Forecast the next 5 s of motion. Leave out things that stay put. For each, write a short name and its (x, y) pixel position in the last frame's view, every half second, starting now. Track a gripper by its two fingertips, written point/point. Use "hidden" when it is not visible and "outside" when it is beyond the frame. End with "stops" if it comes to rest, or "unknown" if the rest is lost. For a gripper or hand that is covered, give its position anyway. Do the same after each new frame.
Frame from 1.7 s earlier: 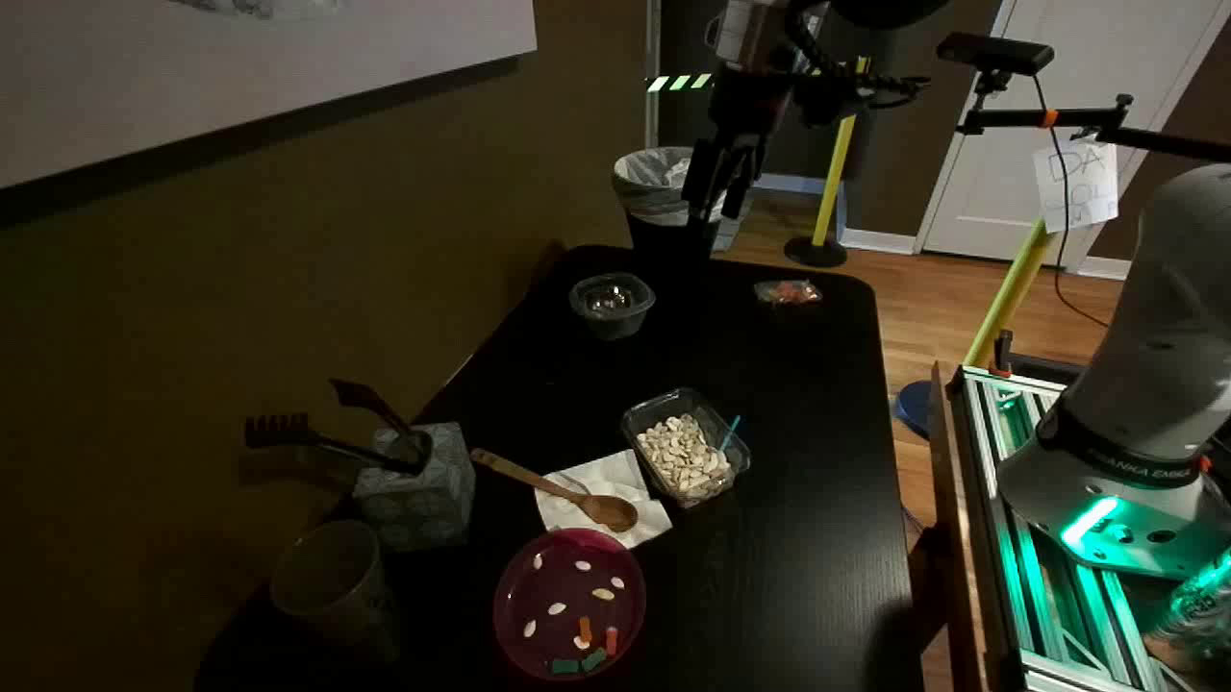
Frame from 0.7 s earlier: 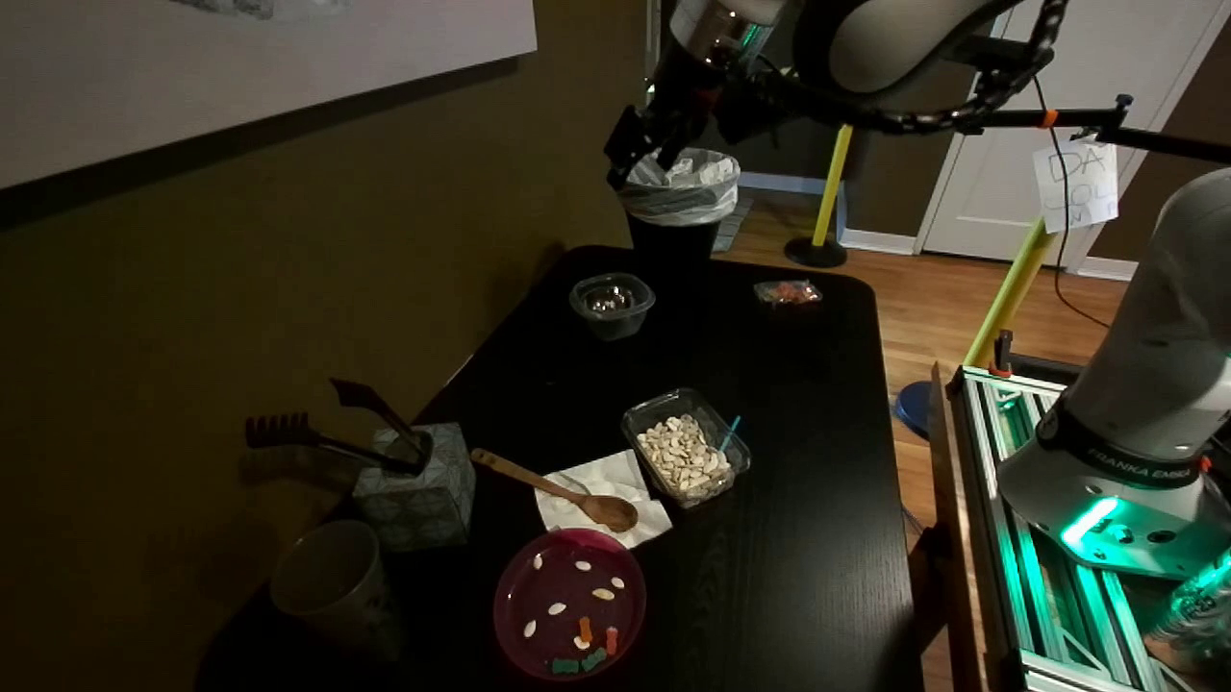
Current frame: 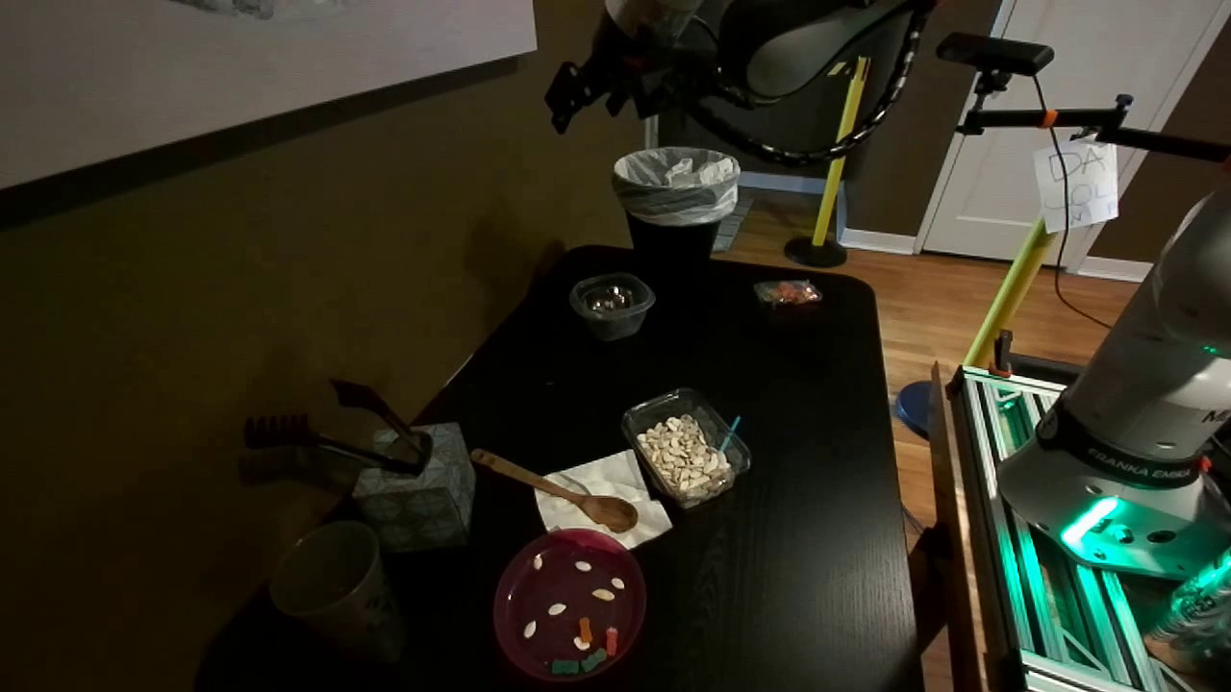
gripper: (608, 109)/(559, 126) (569, 56)/(524, 78) outside/(436, 9) (470, 92)/(422, 115) (474, 133)/(428, 155) (389, 72)/(329, 95) (373, 106)/(311, 129) (350, 163)/(284, 180) (349, 165)/(284, 182) (349, 165)/(284, 182) (313, 146)/(242, 164)

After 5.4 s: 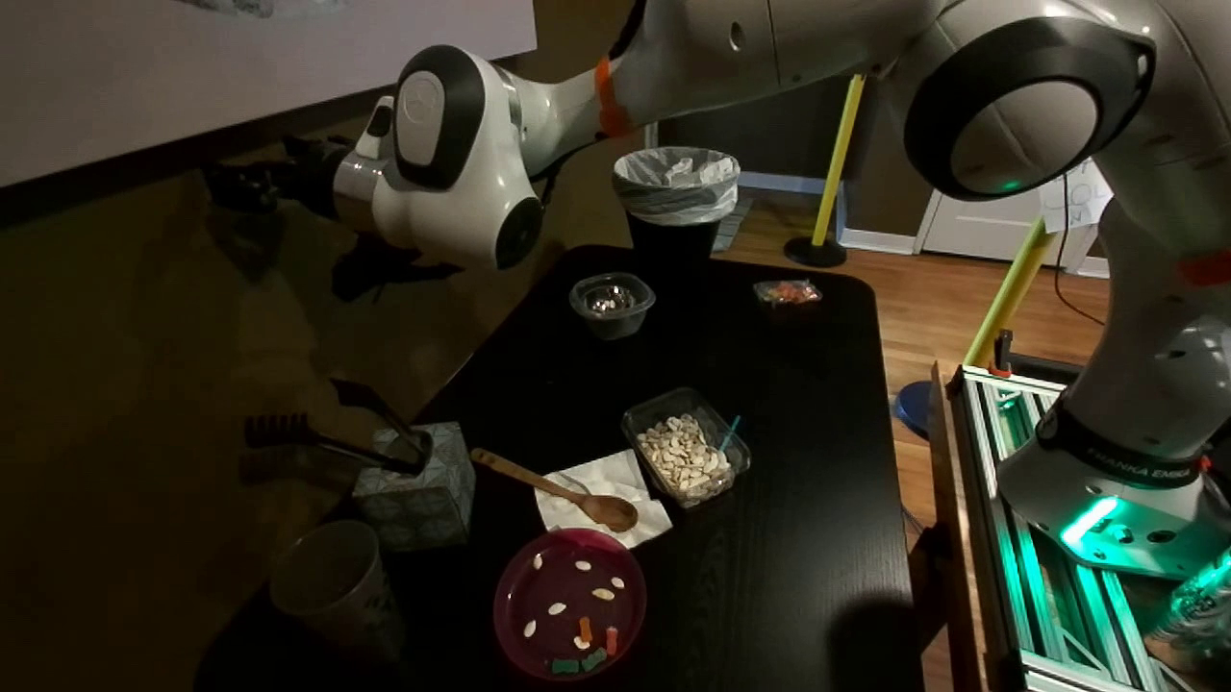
gripper: (282, 146)/(210, 172) (281, 151)/(215, 180) (257, 151)/(191, 183) (278, 165)/(216, 193) (274, 169)/(212, 199) (250, 205)/(188, 242) (247, 200)/(181, 234) (253, 197)/(187, 228) (333, 206)/(277, 232) (369, 240)/(317, 268) (357, 231)/(305, 261)

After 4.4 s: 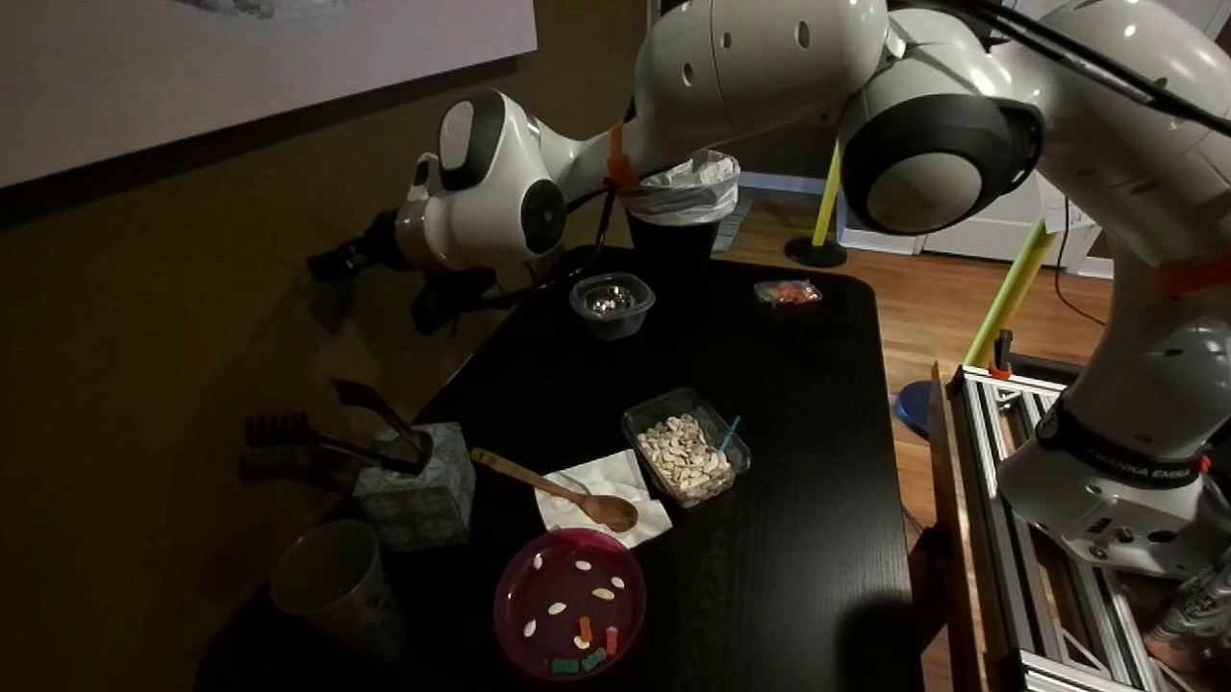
gripper: (367, 237)/(316, 265) (365, 236)/(313, 265) (312, 193)/(259, 224) (320, 200)/(276, 234) (317, 185)/(271, 218) (287, 120)/(238, 151) (283, 120)/(239, 152) (280, 120)/(239, 151) (271, 120)/(235, 155) (283, 145)/(254, 186) (356, 223)/(345, 270)

